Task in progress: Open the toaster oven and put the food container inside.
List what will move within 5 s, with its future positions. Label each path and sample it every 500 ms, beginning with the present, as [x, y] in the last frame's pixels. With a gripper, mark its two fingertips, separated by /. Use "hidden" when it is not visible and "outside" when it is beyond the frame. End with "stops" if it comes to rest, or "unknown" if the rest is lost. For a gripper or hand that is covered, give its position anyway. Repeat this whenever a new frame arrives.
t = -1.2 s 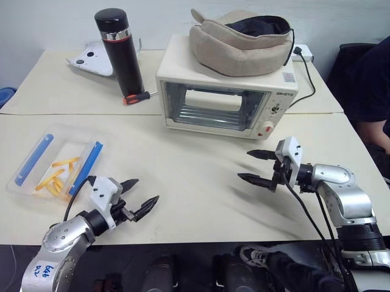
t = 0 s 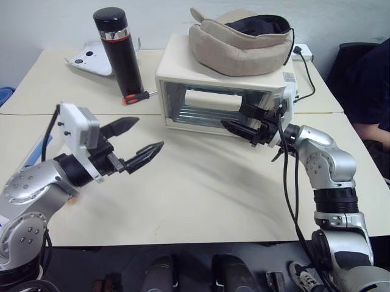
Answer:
glass toaster oven door with white handle: [213, 107] [210, 112] [210, 119] [210, 130] [207, 147] [205, 155] stops
clear food container with blue clips and fries: [57, 164] [57, 164] [57, 164] [57, 164] [57, 164] [57, 164] [57, 164] [57, 164] [65, 159] [71, 157] [72, 157]
left gripper: [140, 119]/[164, 142] [140, 93]/[155, 107] [161, 82]/[162, 85] [173, 107]/[175, 110] [168, 140]/[169, 143] [140, 169]/[146, 174] [55, 206]/[75, 217] [29, 191]/[25, 214] [36, 169]/[30, 193] [46, 165]/[41, 180] [51, 170]/[48, 179]
right gripper: [232, 105]/[221, 122] [229, 114]/[217, 132] [234, 126]/[221, 145] [254, 136]/[243, 158] [271, 139]/[267, 170] [241, 128]/[244, 162] [212, 123]/[219, 152] [203, 121]/[212, 150] [207, 123]/[213, 152] [212, 124]/[216, 154] [215, 124]/[218, 154]

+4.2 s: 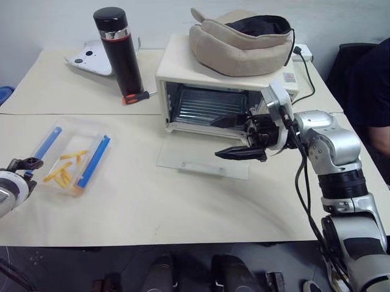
clear food container with blue clips and fries: [69, 156] [71, 157] [73, 157] [66, 159] [82, 140] [164, 142] [204, 144] [210, 144] [212, 144] [216, 119] [216, 104]
left gripper: [43, 162]/[37, 180] [48, 167]/[44, 180] [53, 172]/[51, 179] [44, 171]/[44, 175] [54, 146]/[54, 149] [134, 134]/[133, 137] [175, 128]/[175, 131] [179, 107]/[179, 111] [163, 175]/[163, 177] [181, 130]/[182, 132] [180, 107]/[183, 112]
right gripper: [210, 124]/[214, 154] [213, 124]/[217, 154] [216, 124]/[219, 154] [224, 125]/[229, 157] [246, 127]/[250, 159] [261, 134]/[260, 165] [272, 142]/[268, 172] [277, 145]/[270, 173] [241, 180]/[240, 184] [228, 141]/[227, 144] [227, 128]/[225, 131]

